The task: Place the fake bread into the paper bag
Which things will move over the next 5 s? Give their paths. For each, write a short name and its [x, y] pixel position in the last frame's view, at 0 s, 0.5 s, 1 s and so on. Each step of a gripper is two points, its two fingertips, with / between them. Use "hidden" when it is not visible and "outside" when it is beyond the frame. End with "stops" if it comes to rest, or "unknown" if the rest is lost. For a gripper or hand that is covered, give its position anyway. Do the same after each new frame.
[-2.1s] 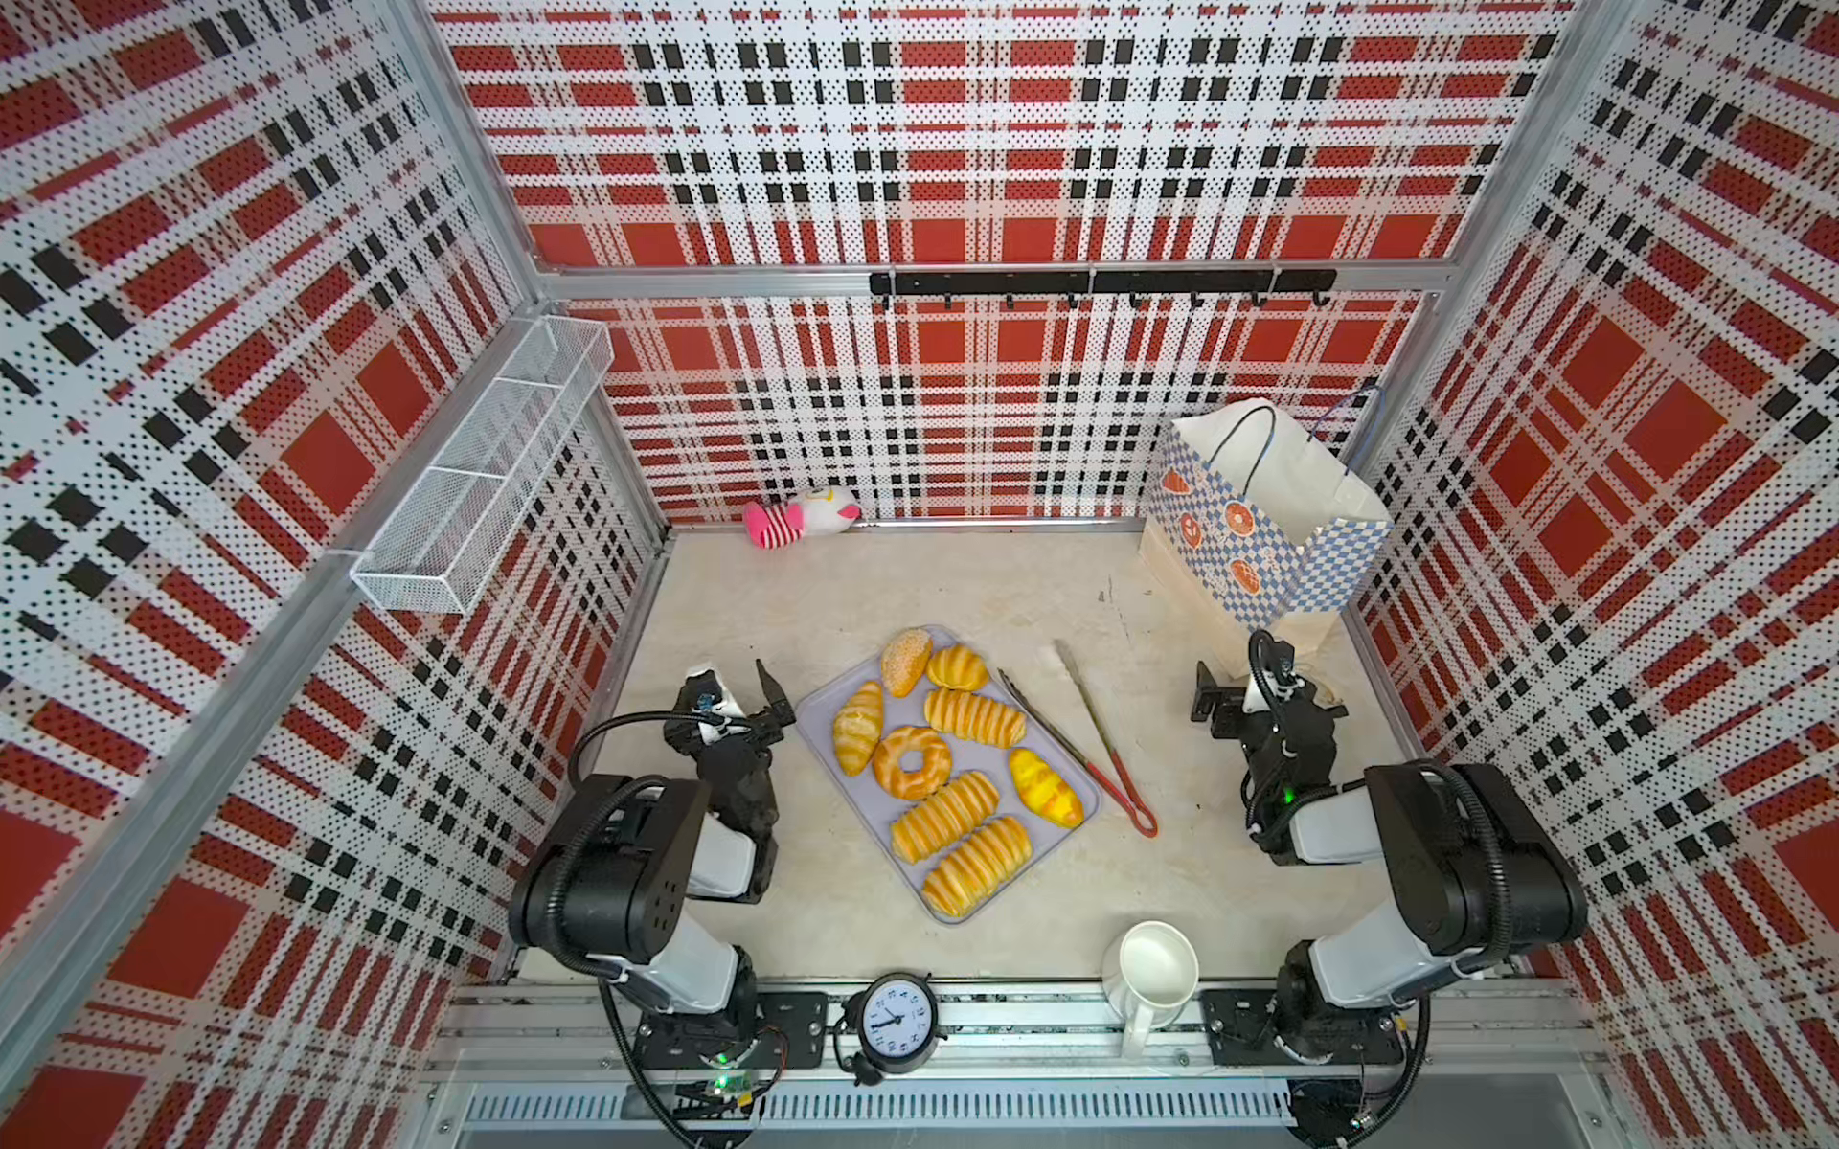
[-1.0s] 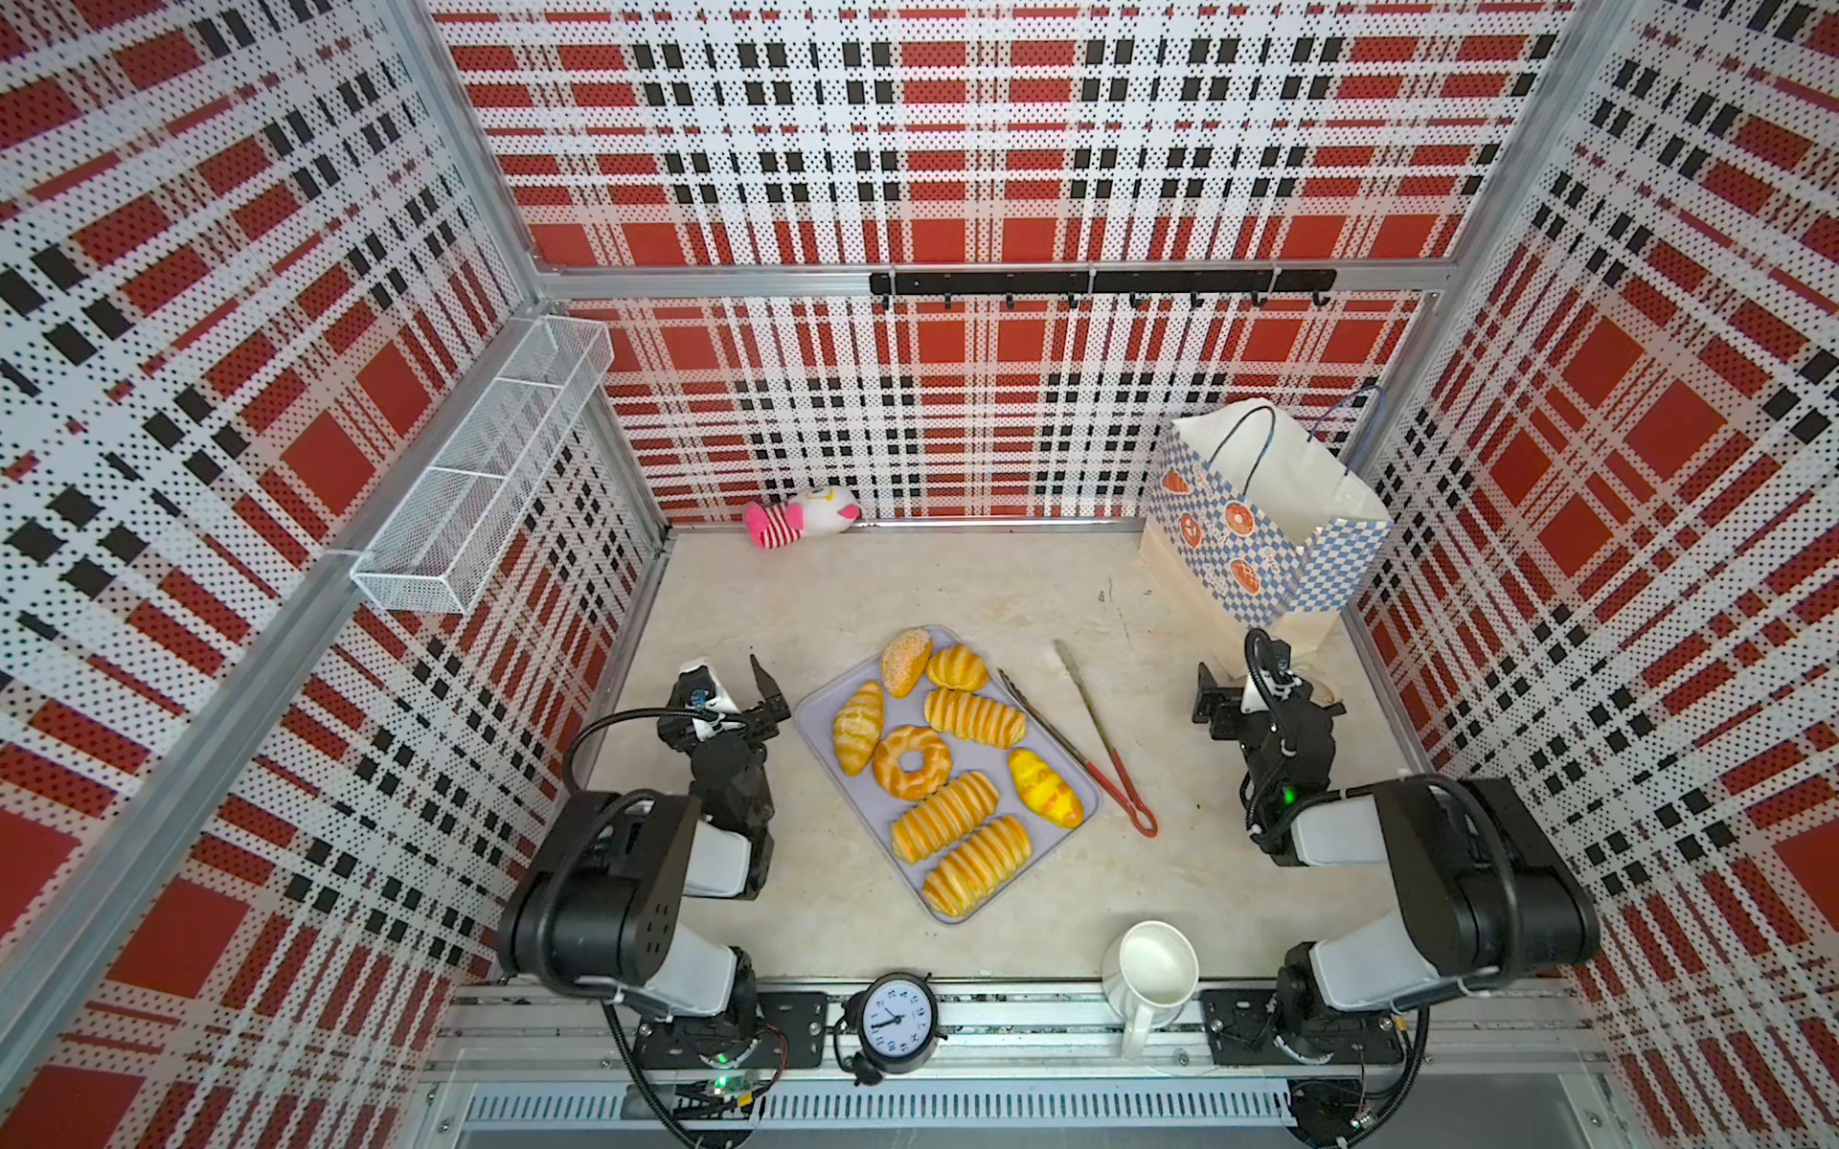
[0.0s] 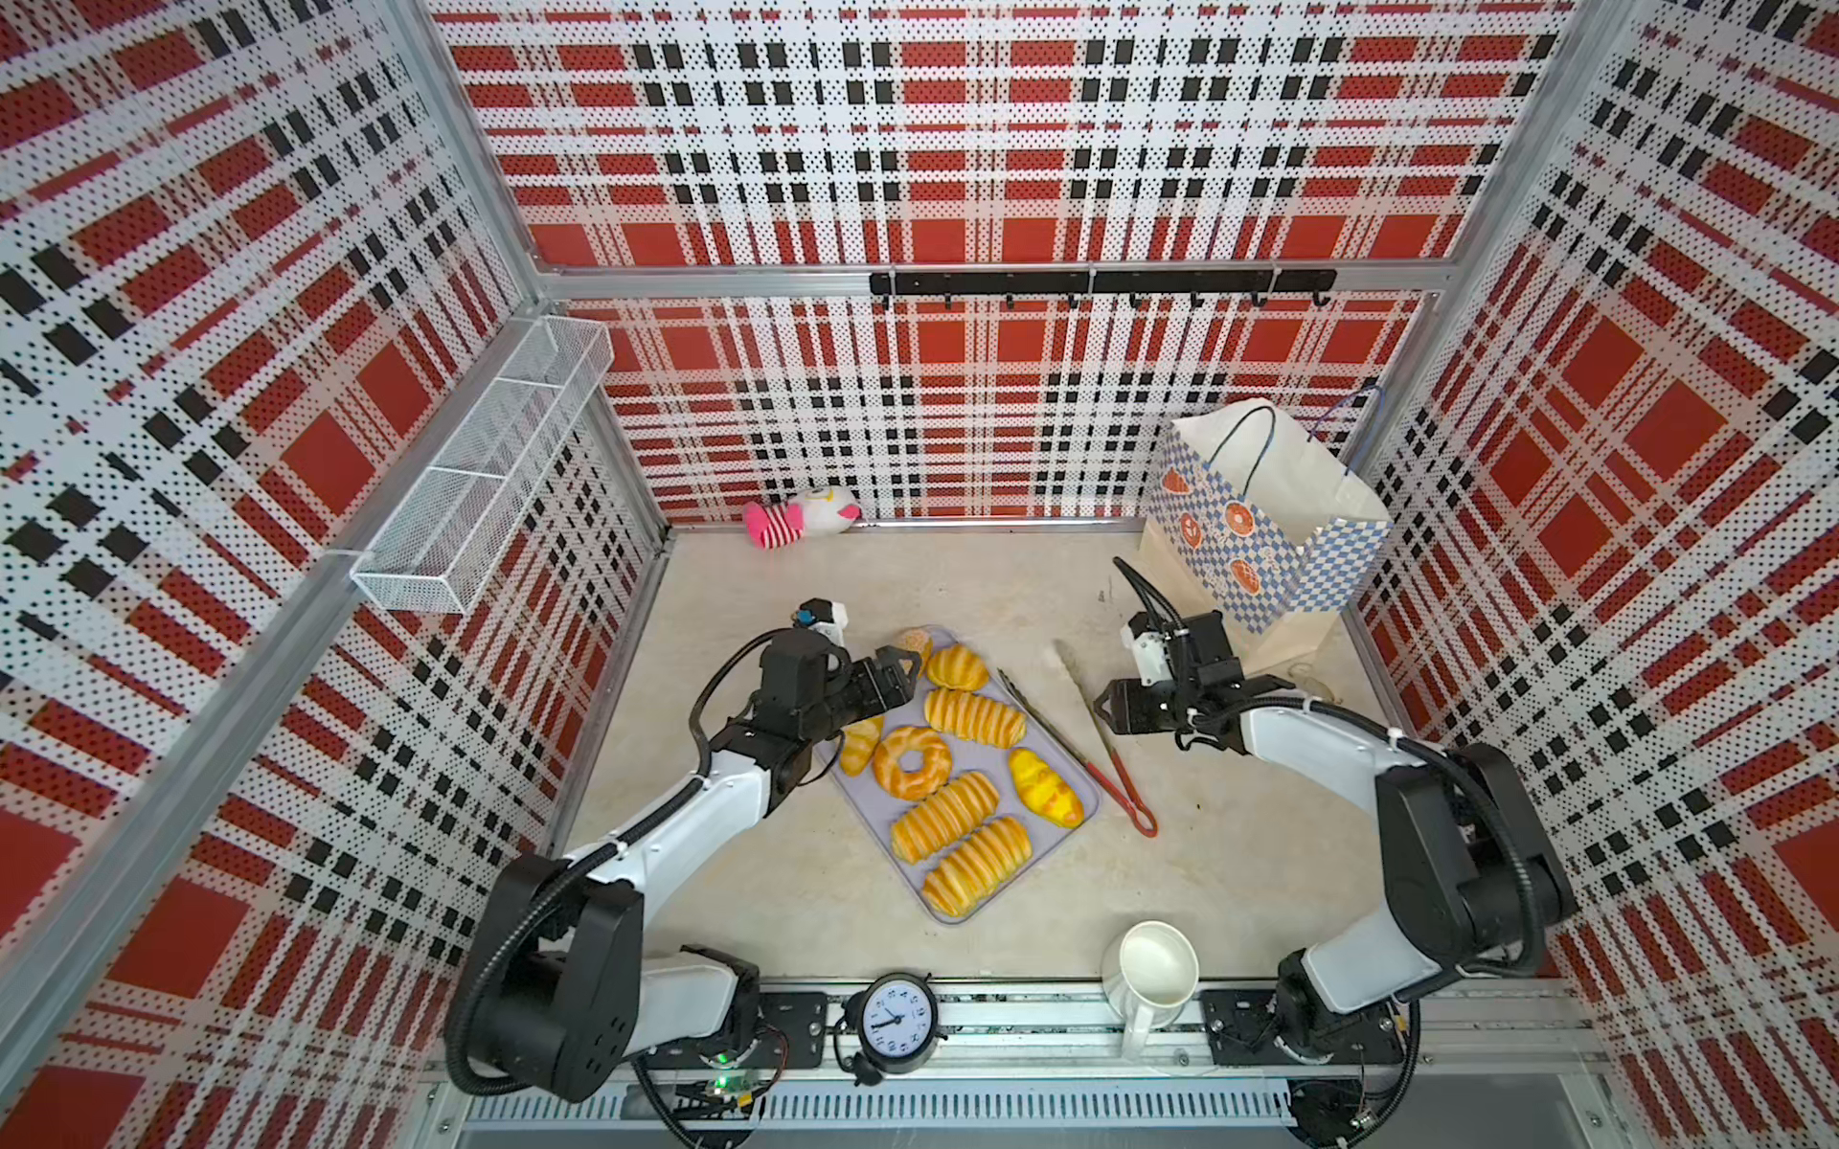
metal tongs with red handle: [1086, 747] [1086, 747] [1096, 723] [1095, 665] [1072, 623] [1055, 620] [1042, 627] [1031, 632] [1022, 632] [1012, 628] [1003, 621]
robot's left gripper: [870, 677]/[919, 659] [899, 694]/[940, 680] [909, 693]/[948, 681] [970, 659]/[1000, 655] [1017, 638]/[1033, 635] [1018, 620]/[1035, 618] [1015, 613]/[1036, 613] [1017, 610]/[1028, 611] [1008, 613]/[1019, 612] stops
robot's right gripper: [1096, 707]/[1125, 705] [1091, 726]/[1108, 724] [1099, 727]/[1102, 727] [1113, 634]/[1116, 633] [1082, 611]/[1085, 611] [1063, 613]/[1066, 613] [1048, 625]/[1050, 624] [1043, 627]/[1046, 626] [1051, 651]/[1093, 628] [1033, 716]/[1070, 687] [1010, 691]/[1036, 672]

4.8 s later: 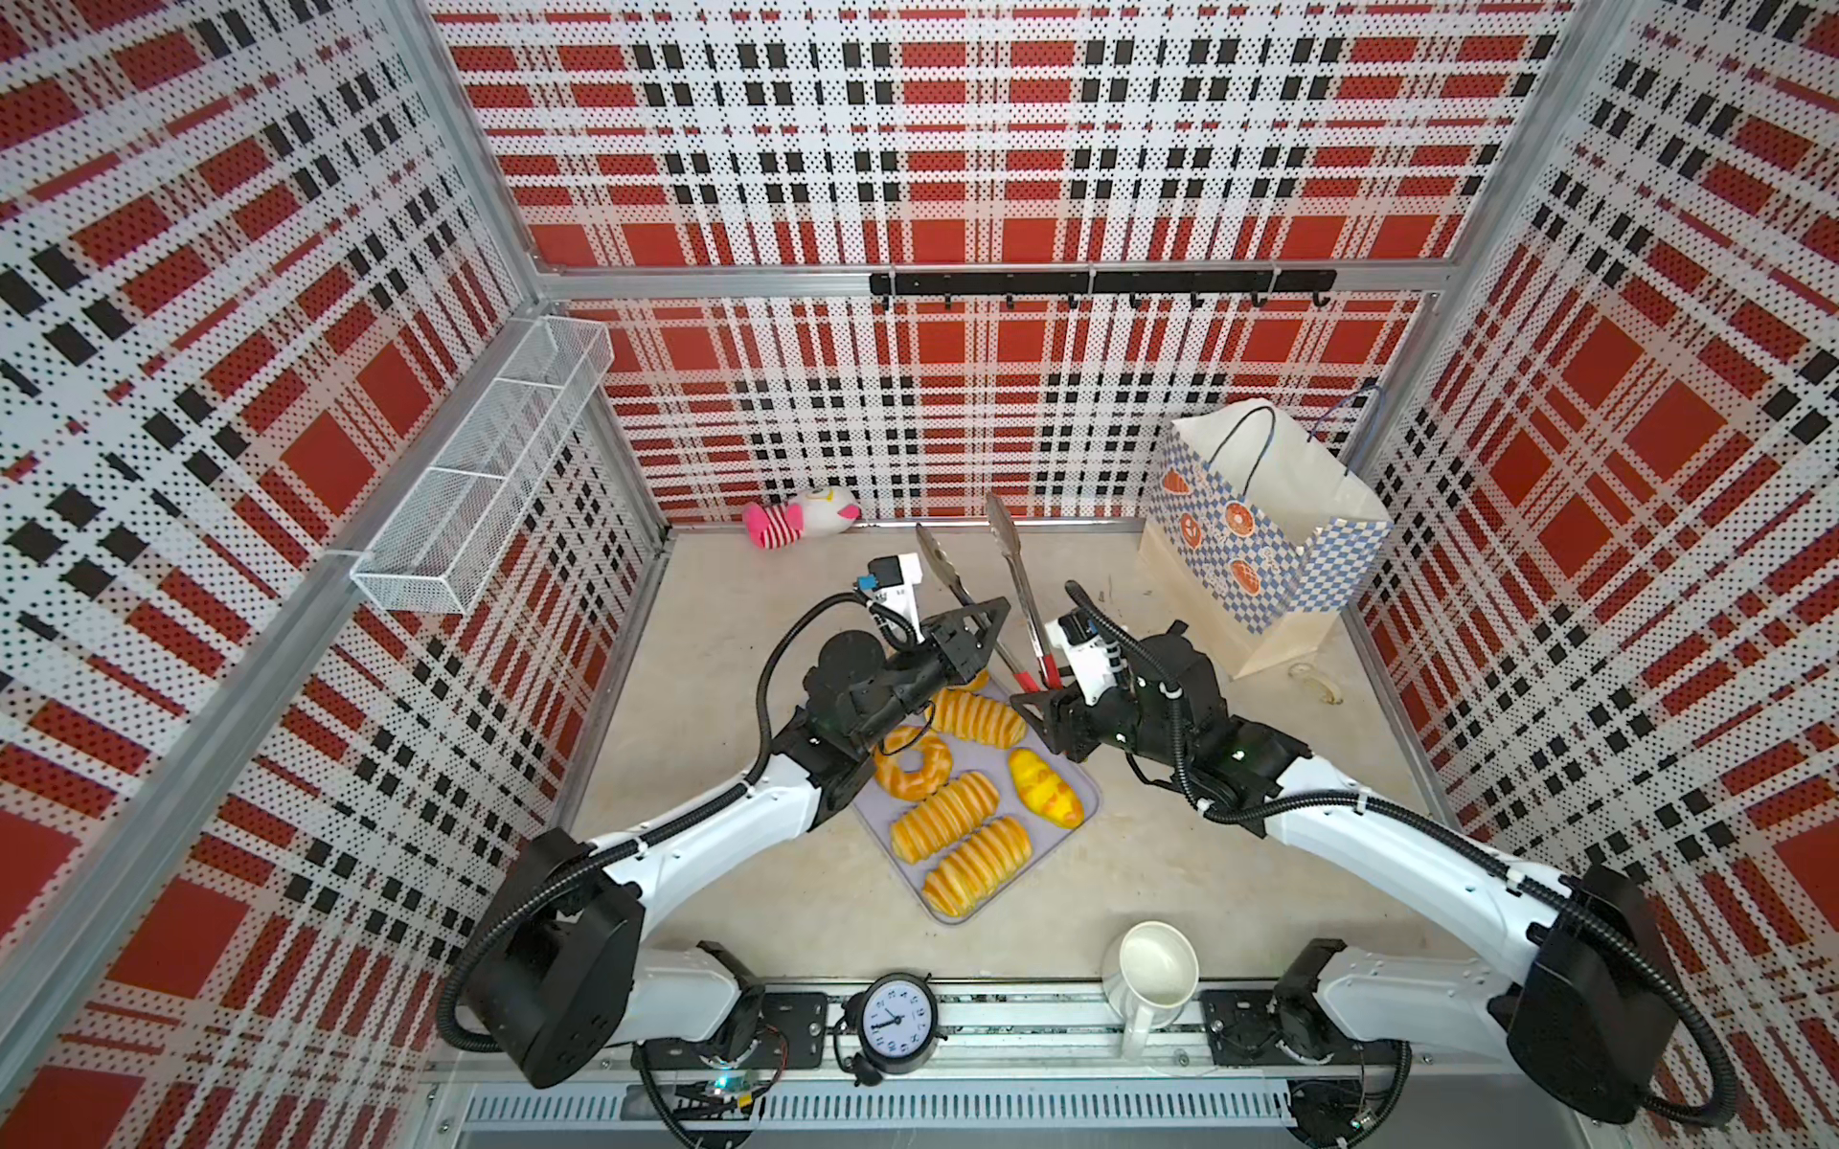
metal tongs with red handle: [1006, 623] [1004, 616] [1026, 612] [1067, 653] [1083, 674] [1074, 697] [1065, 720] [1055, 738] [1045, 735] [1049, 725] [1116, 662]
ridged spiral bread roll: [974, 718] [974, 718] [974, 718] [974, 718] [974, 718] [974, 718] [974, 718] [974, 718] [974, 718] [975, 696] [1032, 590]
robot's left gripper: [998, 607]/[1008, 604] [994, 606]/[1004, 602] [954, 610]/[981, 598] [834, 638]/[891, 618] [841, 686]/[901, 670] [858, 696]/[917, 685] [846, 699]/[905, 684] [847, 703]/[905, 687] [858, 706]/[911, 691] [860, 705]/[911, 691] [905, 662]/[955, 662]
robot's right gripper: [1013, 700]/[1042, 679] [1003, 685]/[1022, 670] [1026, 667]/[1041, 658] [1072, 711]/[1091, 701] [1101, 730]/[1120, 715] [1101, 762]/[1116, 739] [1108, 770]/[1119, 745] [1106, 776]/[1118, 750] [1097, 772]/[1107, 747] [1102, 767]/[1109, 752] [1139, 707]/[1150, 696]

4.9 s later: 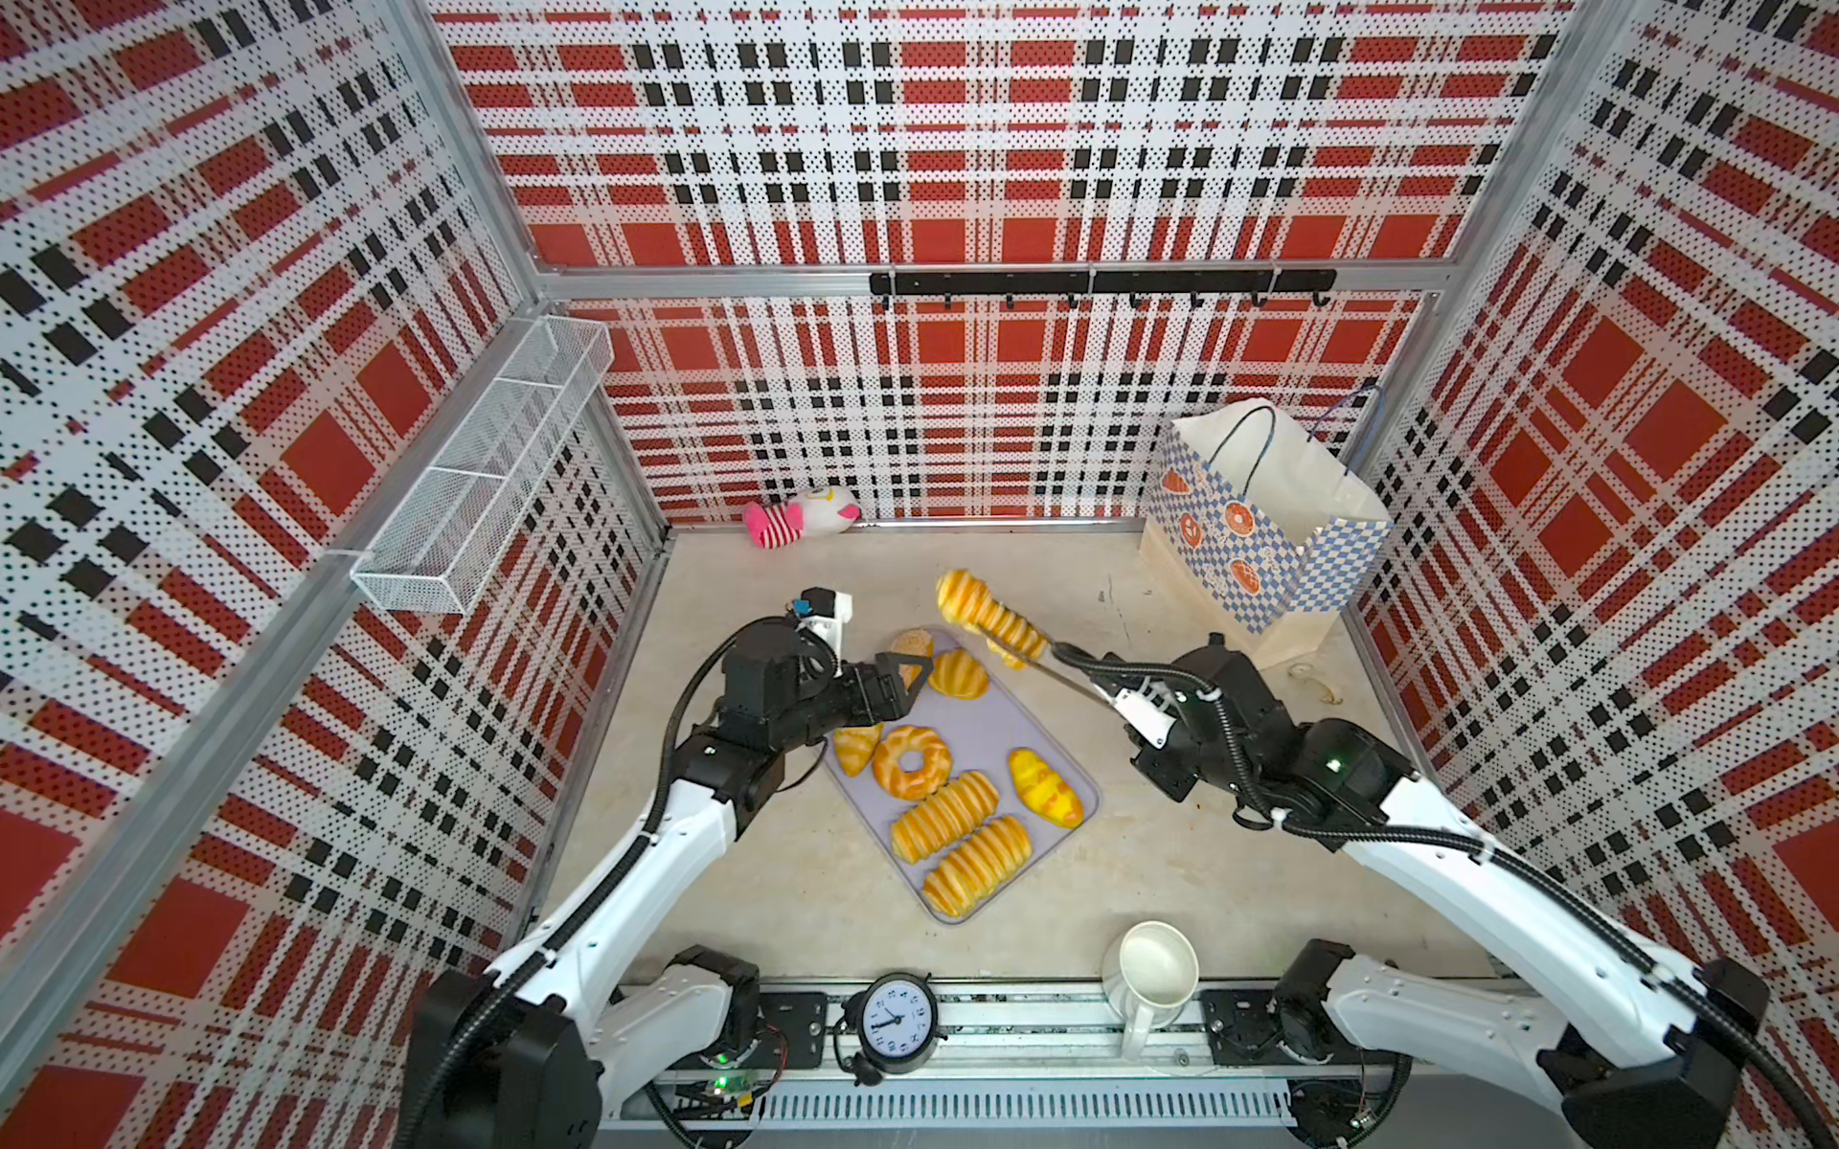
metal tongs with red handle: [1086, 684] [1234, 574] [1334, 504] [1310, 534] [1303, 548] [1306, 552] [1316, 552] [1230, 576] [1121, 634] [1052, 686] [1037, 683]
ridged spiral bread roll: [991, 620] [1197, 468] [1338, 372] [1308, 424] [1297, 448] [1297, 458] hidden hidden hidden hidden hidden
robot's left gripper: [881, 671]/[932, 665] [952, 613]/[999, 620] [978, 598]/[1025, 608] [985, 602]/[1030, 614] [979, 598]/[1023, 607] [981, 597]/[1023, 606] [981, 600]/[1022, 609] [949, 626]/[989, 623] [890, 676]/[930, 660] [872, 699]/[919, 679] [871, 699]/[918, 679]
robot's right gripper: [1131, 727]/[1141, 714] [1207, 610]/[1221, 606] [1323, 553]/[1337, 555] [1291, 577]/[1303, 580] [1285, 587]/[1308, 591] [1288, 587]/[1315, 592] [1294, 589]/[1324, 595] [1245, 608]/[1273, 604] [1119, 704]/[1140, 688] [1087, 730]/[1104, 709] [1064, 721]/[1080, 696]

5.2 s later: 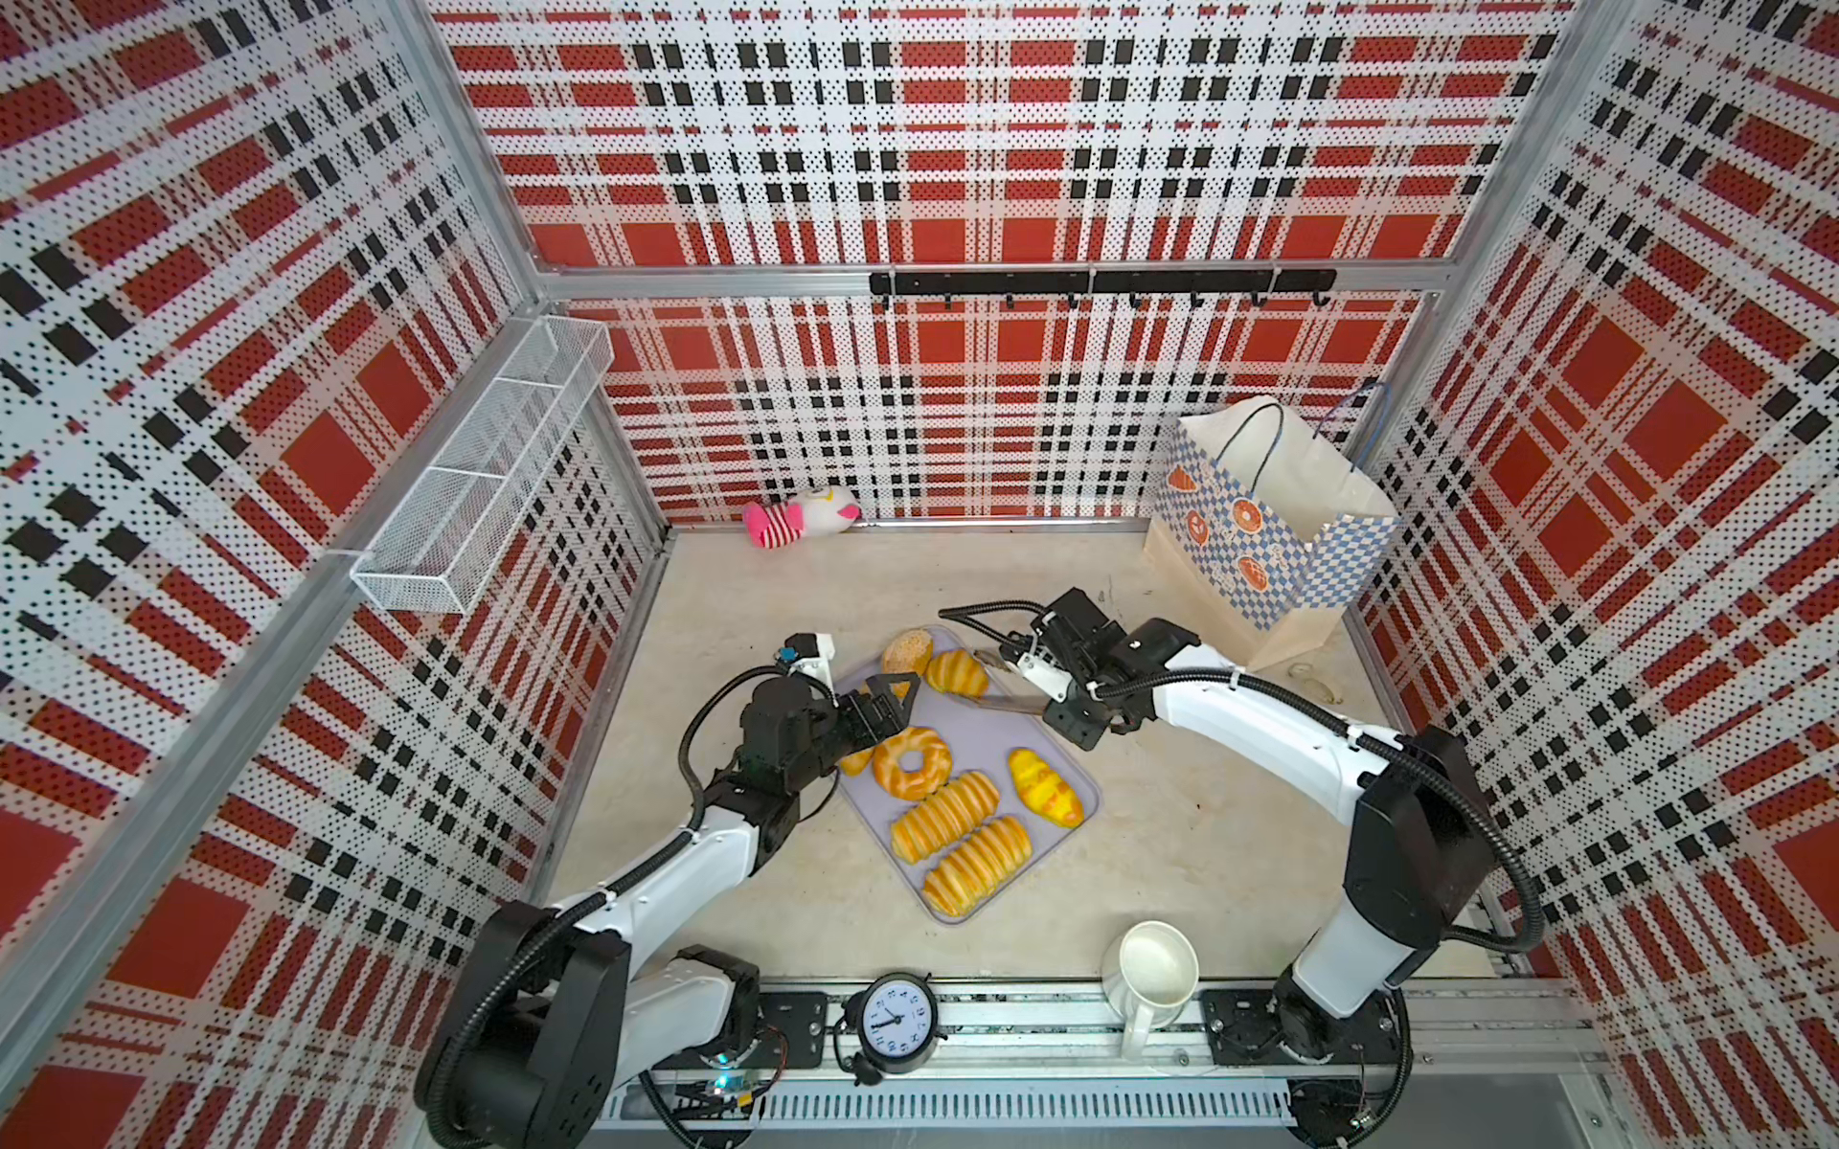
metal tongs with red handle: [1034, 687] [1034, 687] [1090, 661] [1251, 564] [1360, 550] [1319, 570] [1310, 574] [1314, 578] [1323, 577] [1317, 570] [1192, 592]
small golden croissant: [957, 675] [960, 664] [1011, 594] [1213, 437] [1373, 421] [1314, 458] [1299, 470] hidden hidden hidden hidden
robot's left gripper: [870, 698]/[916, 678] [868, 698]/[914, 678] [869, 692]/[915, 673] [931, 649]/[978, 654] [969, 640]/[1015, 653] [973, 645]/[1018, 658] [964, 636]/[1009, 650] [962, 633]/[1007, 647] [963, 634]/[1008, 648] [964, 635]/[1009, 647] [938, 642]/[986, 650]
robot's right gripper: [1062, 722]/[1078, 698] [1060, 716]/[1070, 702] [1096, 699]/[1106, 688] [1263, 609]/[1278, 607] [1338, 594]/[1355, 598] [1304, 606]/[1321, 610] [1299, 608]/[1325, 613] [1300, 607]/[1331, 613] [1305, 607]/[1338, 614] [1316, 614]/[1347, 619] [1208, 652]/[1229, 642]

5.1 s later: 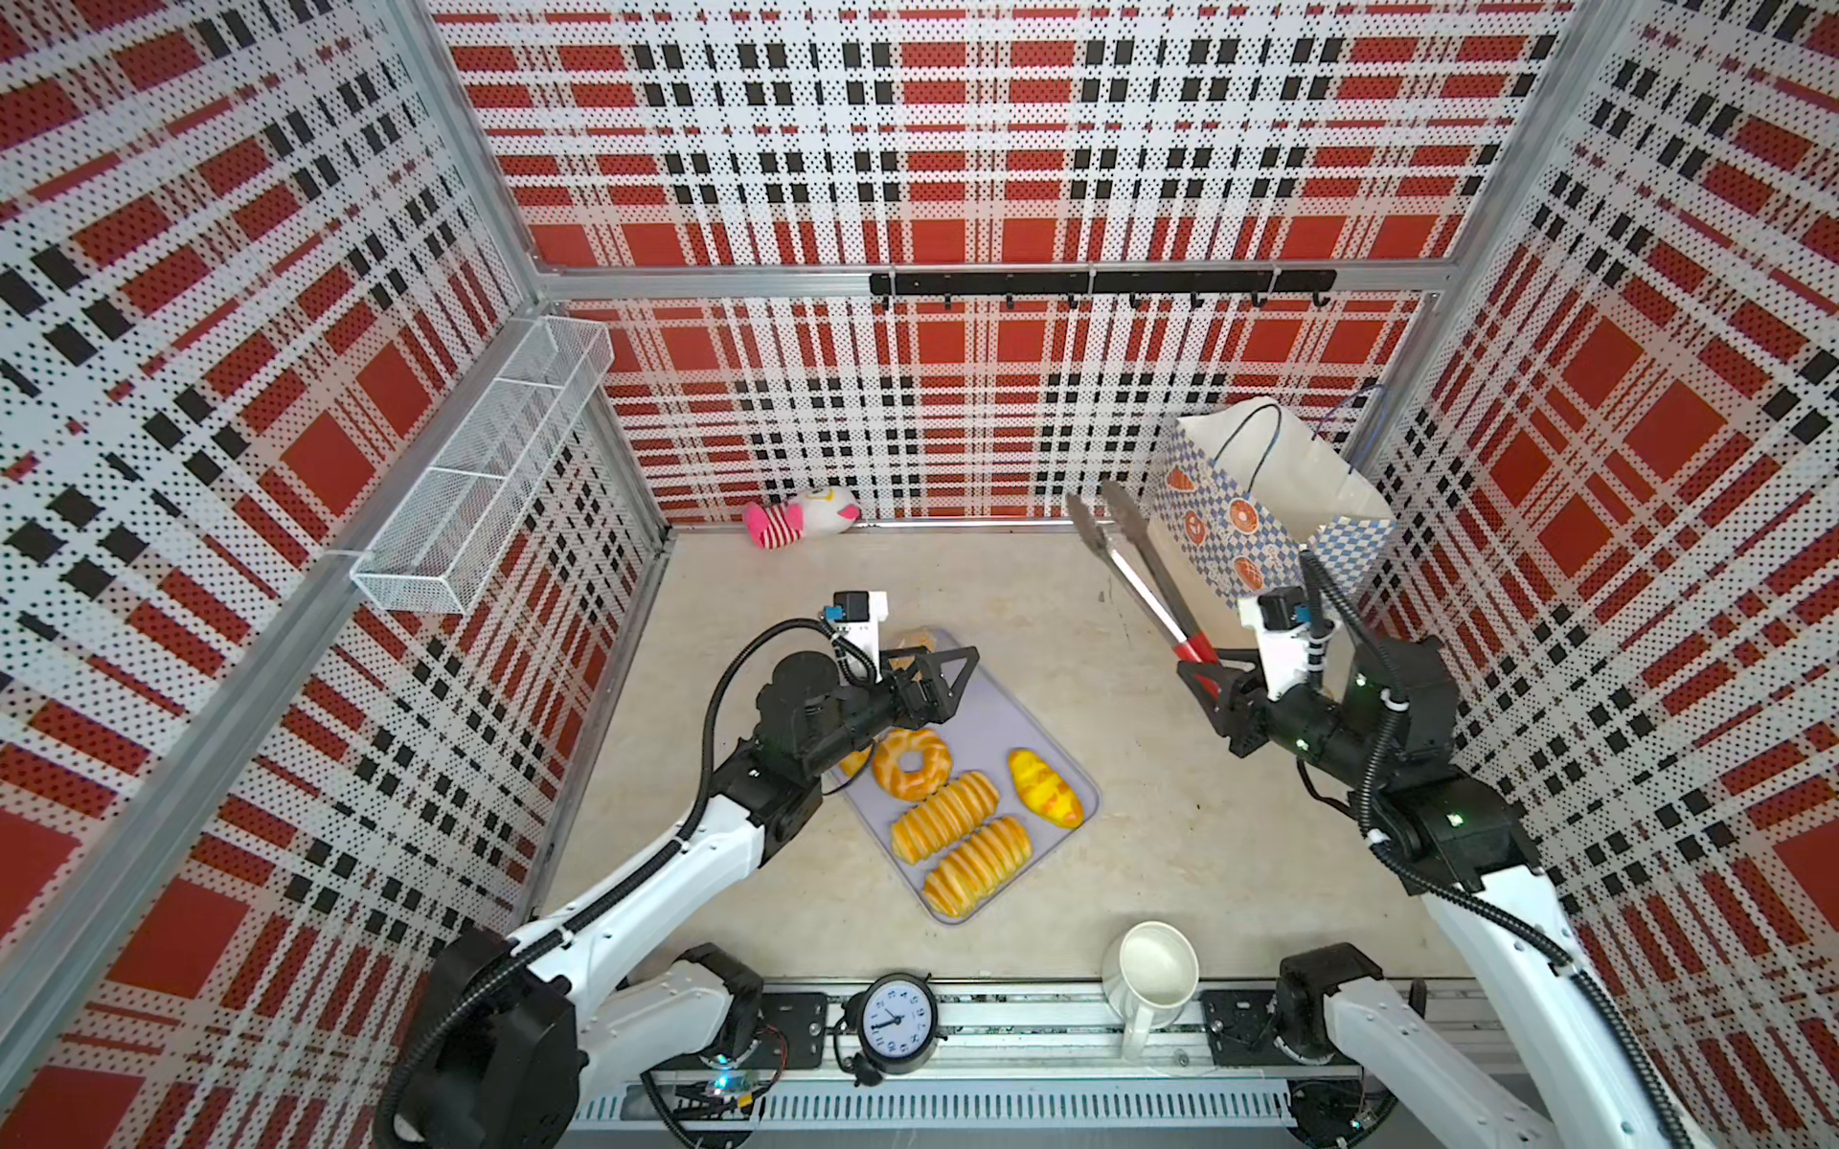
metal tongs with red handle: [1161, 597] [1106, 640] [1108, 645] [1125, 685] [1164, 725] [1156, 696] [1158, 703] [1162, 749] [1151, 778] [1144, 791] [1132, 801]
robot's left gripper: [924, 650]/[974, 652] [854, 659]/[905, 645] [862, 666]/[916, 661] [855, 691]/[910, 679] [856, 742]/[906, 732] [905, 740]/[956, 727] [921, 720]/[975, 719] [934, 727]/[985, 728] [929, 731]/[977, 727] stops
robot's right gripper: [1181, 665]/[1202, 654] [1123, 697]/[1142, 689] [1127, 692]/[1146, 684] [1145, 733]/[1162, 729] [1184, 783]/[1203, 775] [1164, 723]/[1185, 713] [1198, 747]/[1218, 730] [1210, 796]/[1227, 773] [1185, 817]/[1198, 791] [1184, 828]/[1197, 800] [1170, 837]/[1183, 810]

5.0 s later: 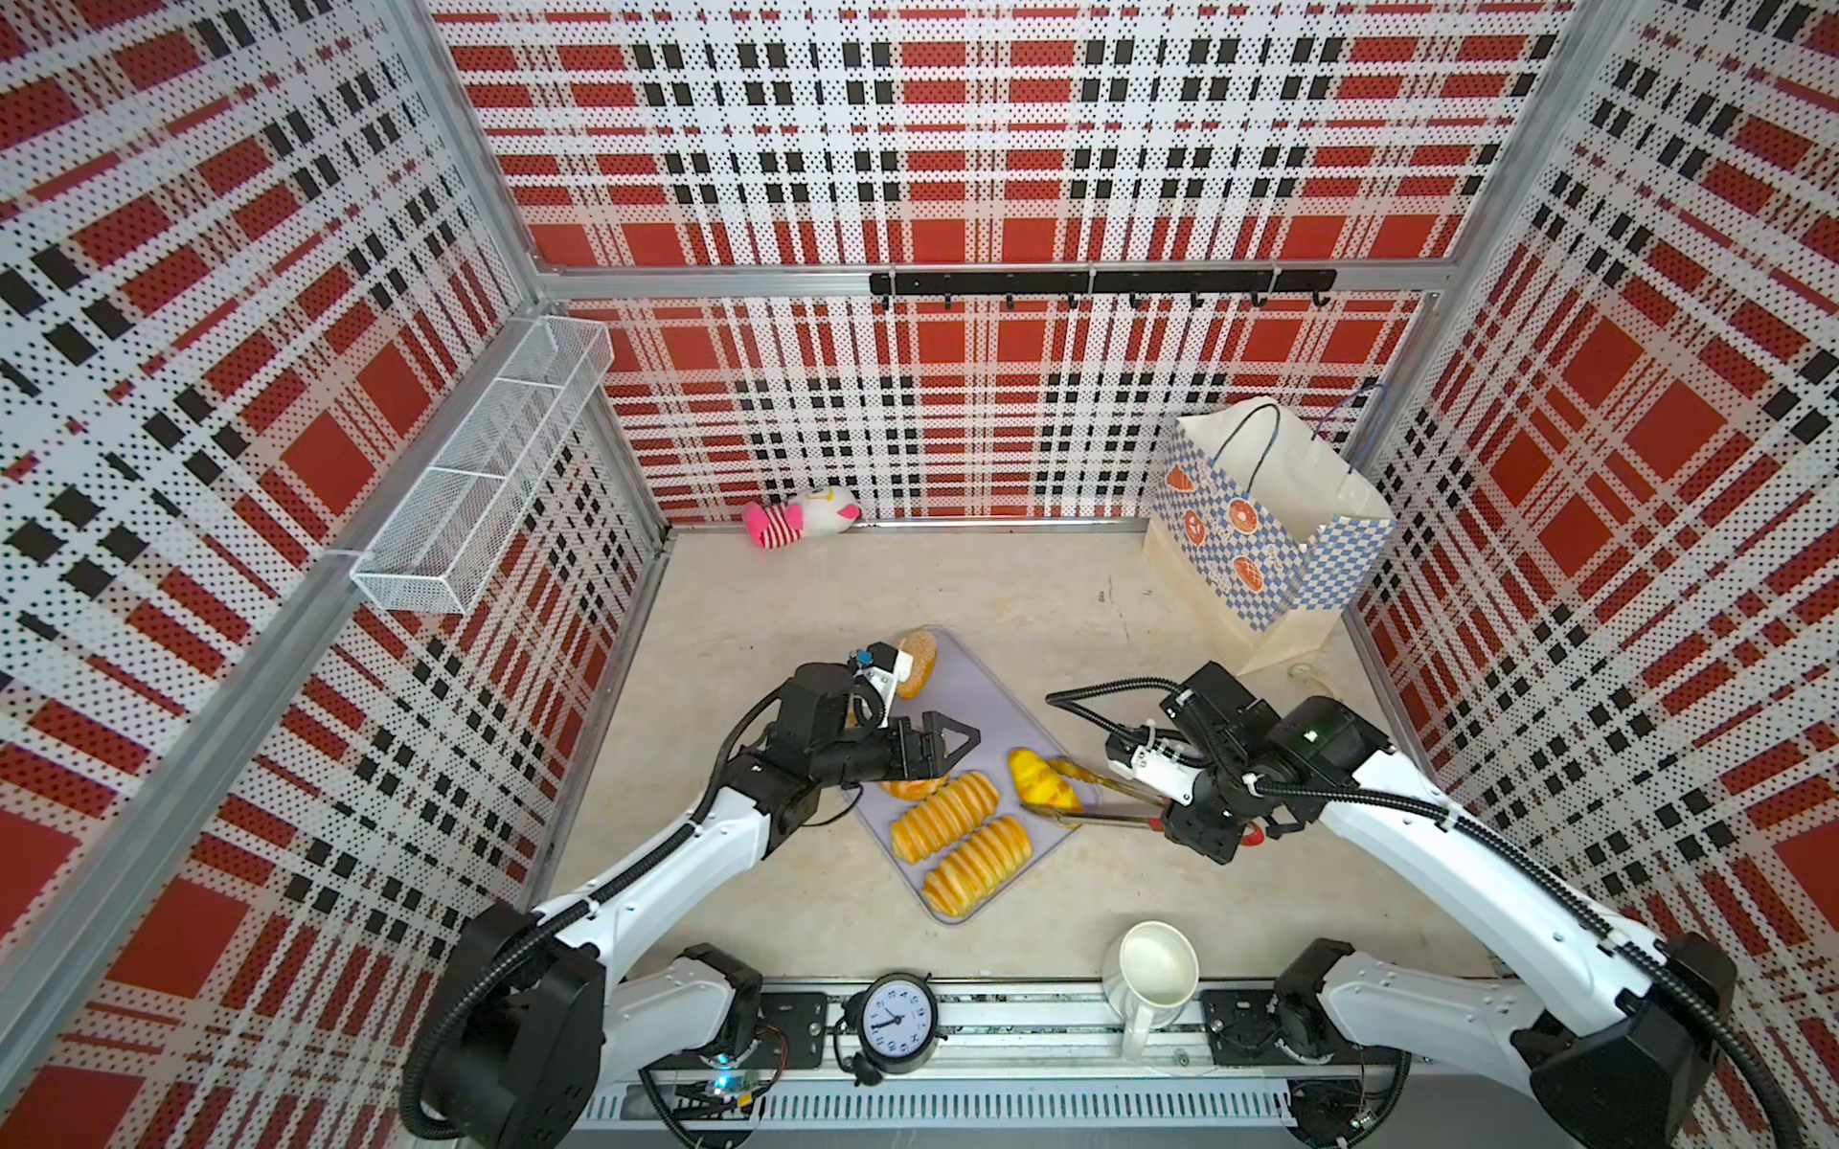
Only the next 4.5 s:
metal tongs with red handle: [1132, 801] [1151, 755] [1198, 655] [1278, 584] [1302, 573] [1314, 561] [1317, 555] [1327, 571] [1312, 574] [1227, 574]
long yellow croissant: [1046, 787] [1067, 714] [1118, 563] [1241, 471] [1282, 466] [1303, 463] [1296, 465] hidden hidden hidden
robot's left gripper: [933, 742]/[978, 737] [929, 739]/[974, 734] [946, 713]/[992, 714] [973, 641]/[1019, 649] [989, 644]/[1033, 656] [992, 643]/[1035, 657] [990, 641]/[1033, 654] [991, 644]/[1033, 657] [997, 651]/[1039, 665] [998, 634]/[1037, 647]
robot's right gripper: [1170, 837]/[1183, 810] [1175, 815]/[1183, 800] [1234, 713]/[1248, 704] [1305, 627]/[1325, 624] [1328, 606]/[1346, 607] [1306, 590]/[1323, 592] [1296, 573]/[1331, 577] [1328, 588]/[1356, 591] [1333, 602]/[1350, 603] [1239, 624]/[1249, 622]

